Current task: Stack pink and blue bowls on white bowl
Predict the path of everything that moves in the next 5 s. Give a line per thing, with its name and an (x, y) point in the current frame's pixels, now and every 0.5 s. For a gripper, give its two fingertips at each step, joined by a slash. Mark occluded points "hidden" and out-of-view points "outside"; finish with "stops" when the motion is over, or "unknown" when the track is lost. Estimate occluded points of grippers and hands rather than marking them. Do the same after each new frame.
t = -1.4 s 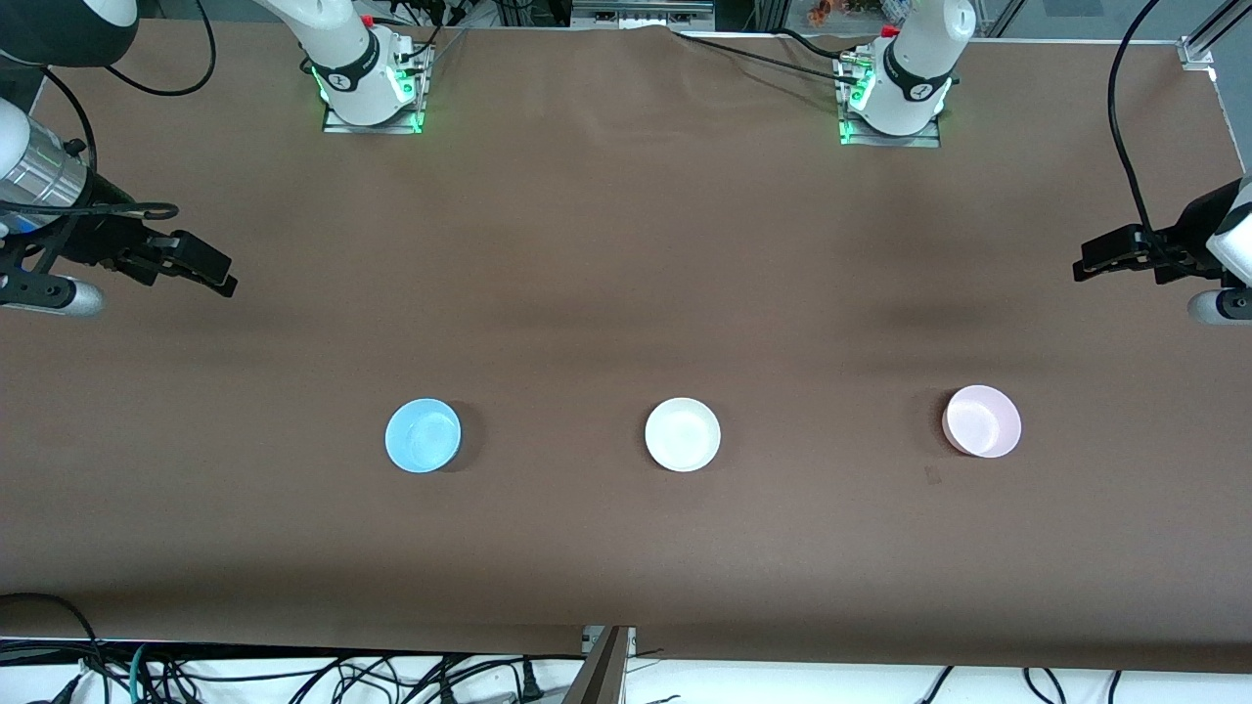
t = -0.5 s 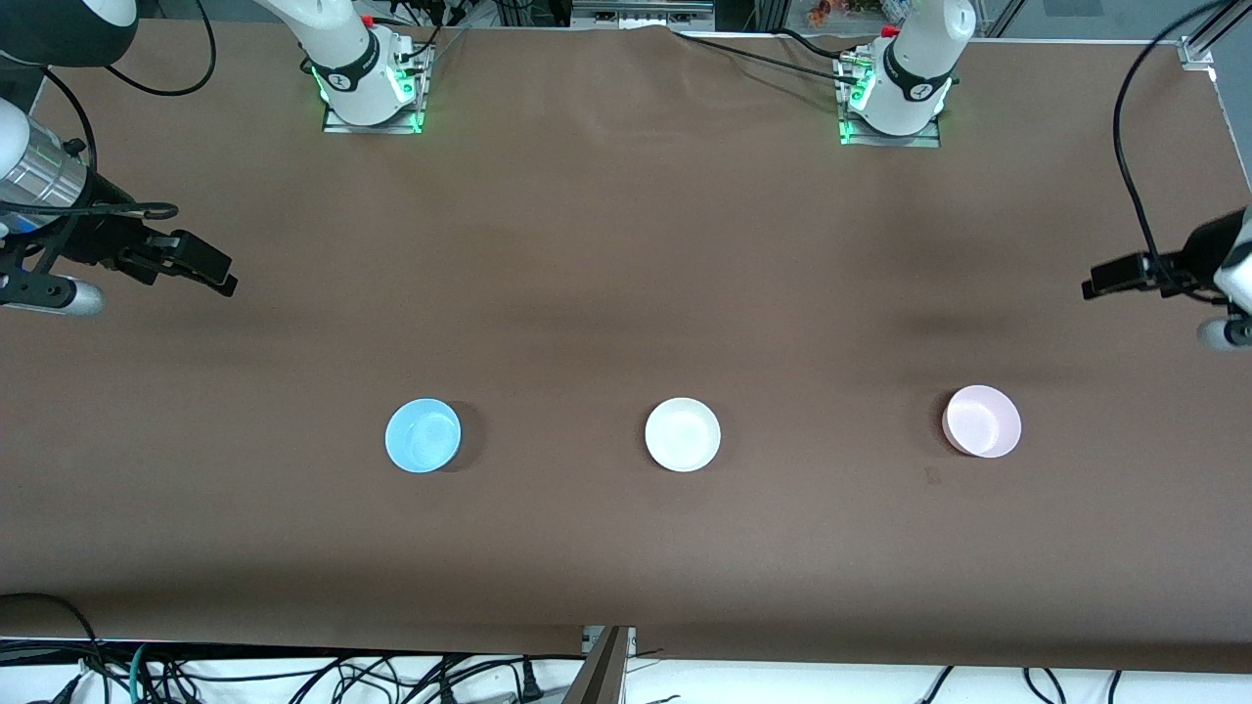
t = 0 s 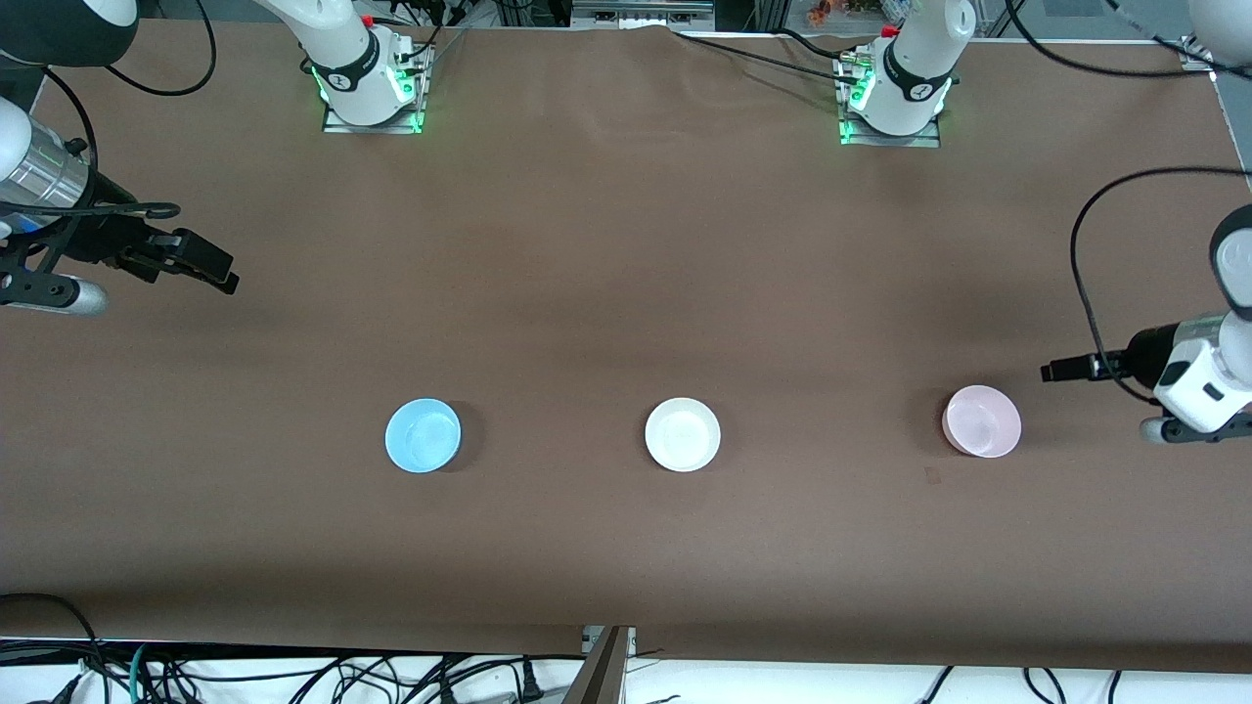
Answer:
pink bowl: (982, 420) (982, 420) (982, 420) (982, 420) (974, 424) (884, 446) (724, 424) (681, 413) (681, 425) stops
robot's left gripper: (1045, 374)/(1100, 369) (1014, 409)/(1060, 410) (996, 423)/(1036, 427) (1001, 426)/(1018, 429) (1009, 429)/(1010, 429) (917, 443)/(918, 443) (755, 421)/(756, 421) (716, 412)/(717, 412) (715, 423)/(716, 423) stops
robot's right gripper: (160, 277)/(231, 287) (160, 277)/(231, 287) (160, 276)/(231, 287) (160, 277)/(230, 287) (157, 277)/(228, 288) (157, 278)/(228, 289) (168, 288)/(239, 297) (196, 314)/(264, 324) (221, 328)/(287, 338) (235, 346)/(301, 353) (260, 365)/(324, 371)

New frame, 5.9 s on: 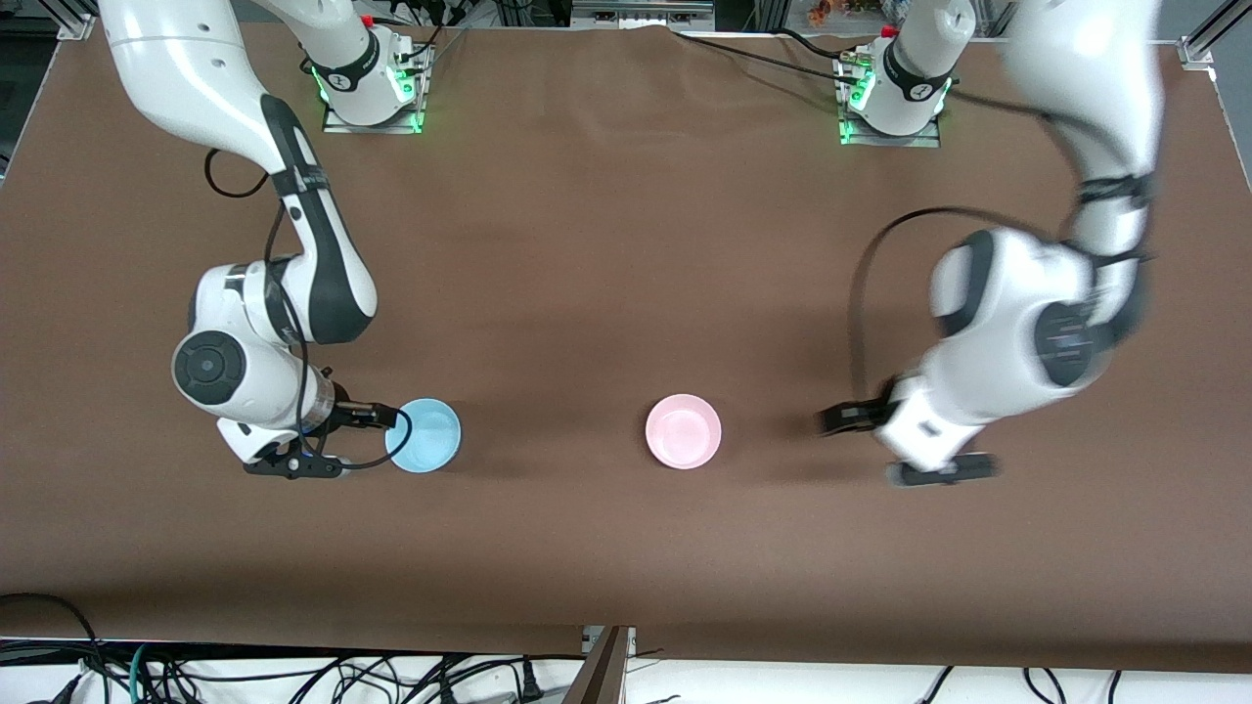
blue bowl: (423, 434) (423, 434) (442, 436) (499, 432) (618, 432) (685, 432) stops
robot's left gripper: (825, 428)/(883, 423) (1013, 340)/(1084, 333) (1065, 274)/(1143, 268) stops
robot's right gripper: (329, 420)/(384, 423) (367, 439)/(409, 440) (408, 438)/(412, 438) (465, 428)/(466, 428) (609, 406)/(610, 407) (653, 425)/(653, 425) (656, 413)/(657, 414) (654, 412)/(655, 413) stops

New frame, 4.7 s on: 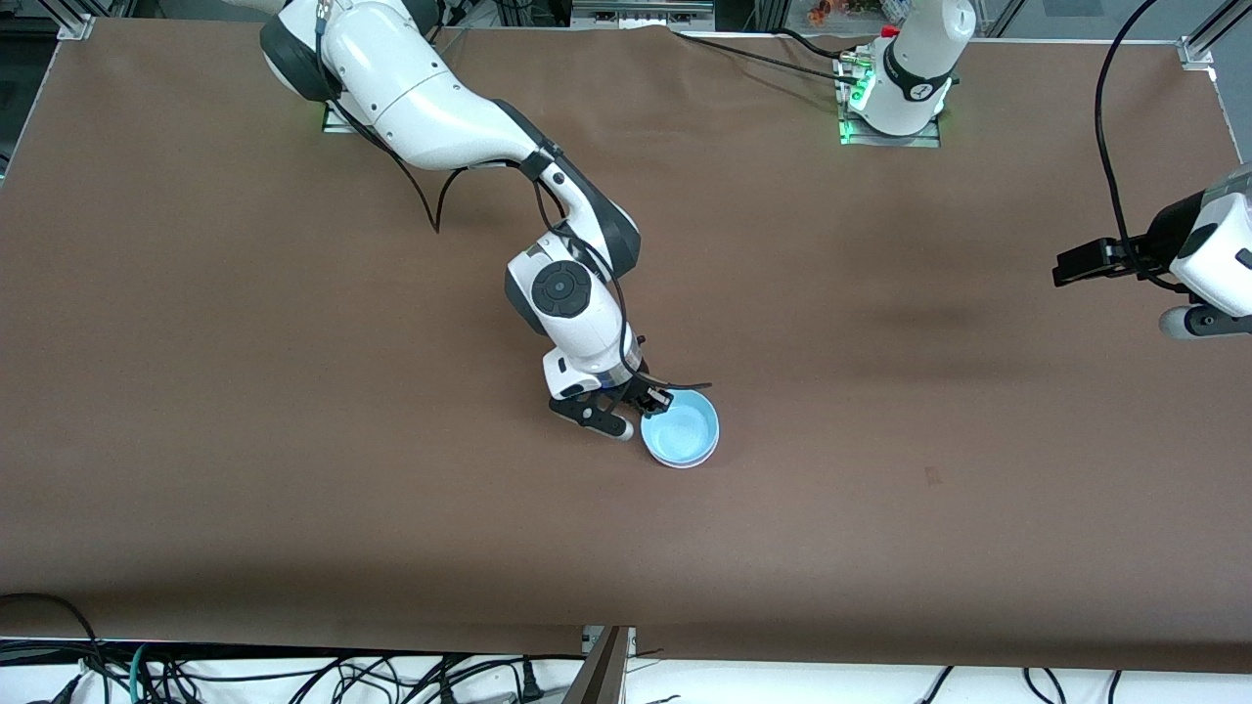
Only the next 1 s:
robot's right gripper: (647, 413)/(649, 414) (639, 410)/(664, 419) (568, 406)/(622, 425)

